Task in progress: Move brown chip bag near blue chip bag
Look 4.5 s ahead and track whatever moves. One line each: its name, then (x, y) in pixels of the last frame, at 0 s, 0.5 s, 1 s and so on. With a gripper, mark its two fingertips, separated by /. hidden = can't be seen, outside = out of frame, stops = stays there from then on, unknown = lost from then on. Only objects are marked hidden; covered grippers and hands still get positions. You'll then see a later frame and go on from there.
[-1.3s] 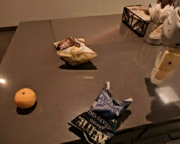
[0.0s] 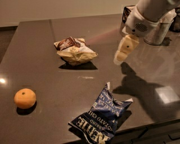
brown chip bag: (75, 51) (75, 51) (75, 51) (75, 51) (75, 51) (76, 51) (78, 52) (82, 55) (88, 60) (93, 63)
robot gripper: (117, 63)/(123, 32) (99, 59)/(110, 31) (88, 58)/(100, 34) (83, 61)/(94, 38) (80, 62)/(88, 44) (82, 60)/(84, 52) (84, 59)/(84, 54) (89, 59)/(89, 55) (95, 63)/(96, 58) (100, 66)/(101, 61)

